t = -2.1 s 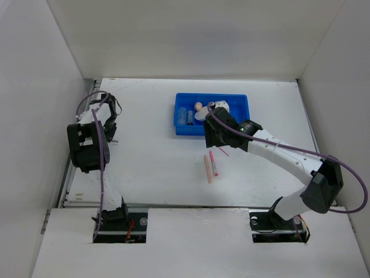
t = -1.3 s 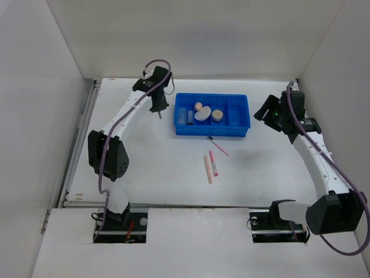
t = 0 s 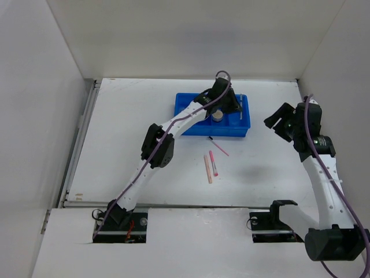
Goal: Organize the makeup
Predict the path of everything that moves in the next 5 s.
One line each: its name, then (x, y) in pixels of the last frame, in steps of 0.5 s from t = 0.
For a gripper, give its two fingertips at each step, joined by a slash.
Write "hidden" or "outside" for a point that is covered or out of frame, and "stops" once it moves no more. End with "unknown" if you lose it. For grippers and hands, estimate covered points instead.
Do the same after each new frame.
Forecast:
silver makeup pencil: (241, 107) (237, 115) (237, 115) (237, 115) (237, 115) (237, 115) (237, 115) (237, 115) (237, 115) (237, 115) hidden
pink makeup brush with silver ferrule: (213, 163) (213, 163) (213, 163) (213, 163) (213, 163) (213, 163) (215, 158) (224, 139) (236, 106) (238, 112) (241, 116)
robot's left gripper: (240, 109)/(242, 109) (233, 109)/(246, 103) (221, 115)/(236, 111) (158, 106)/(180, 102) (149, 123)/(170, 120) (149, 125)/(172, 121) (145, 130)/(168, 125) (144, 130)/(167, 125) (143, 130)/(166, 125) (143, 131)/(166, 126) (138, 130)/(161, 124)
robot's right gripper: (265, 120)/(277, 128) (266, 121)/(278, 130) (255, 126)/(268, 132) (212, 152)/(222, 152) (207, 155)/(214, 154) (211, 157)/(216, 157) (213, 159)/(214, 159) (222, 123)/(224, 123) (238, 97)/(240, 97) (238, 95)/(247, 96) (215, 127)/(225, 127)

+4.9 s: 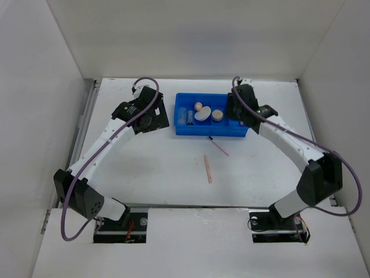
peach makeup stick: (208, 169) (208, 169) (204, 170) (213, 159) (236, 106) (239, 106) (239, 115) stops
thin pink brush with black tip: (219, 146) hidden hidden hidden (219, 146) (219, 146) (219, 146) (219, 146) (219, 146) (218, 146) (210, 151)
robot's left gripper: (140, 130)/(163, 124) (134, 134)/(157, 128) (133, 138)/(155, 133) (134, 138)/(156, 133) (135, 138)/(157, 133) (135, 138)/(157, 134) (134, 137)/(157, 133) (156, 136)/(177, 135) (155, 121)/(177, 119) stops
robot's right gripper: (227, 113)/(235, 114) (198, 163)/(210, 161) (201, 166)/(204, 166) (212, 157)/(214, 156) (240, 96)/(242, 96) (240, 100)/(243, 101) (239, 102)/(249, 103) (218, 139)/(225, 138) (215, 146)/(224, 144) (212, 146)/(216, 145) (208, 151)/(210, 150)

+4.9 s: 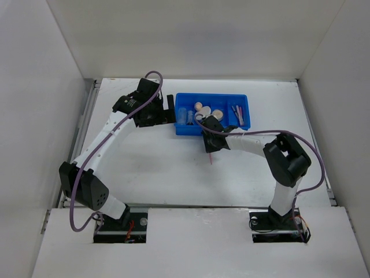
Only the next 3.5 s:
thin pink brush with black tip: (210, 151) (209, 152) (220, 150) (236, 117) (237, 109) (236, 114) stops
robot's left gripper: (153, 124)/(175, 121) (153, 124)/(175, 121) (153, 124)/(175, 121) (152, 124)/(174, 121) (151, 124)/(173, 121) (147, 124)/(170, 122) (128, 113)/(142, 109) (128, 124)/(149, 117)
robot's right gripper: (208, 151)/(210, 150) (208, 152)/(208, 152) (221, 149)/(221, 149) (241, 103)/(241, 103) (239, 101)/(241, 102) (237, 94)/(257, 96) (258, 120)/(278, 128) (266, 123)/(286, 134)

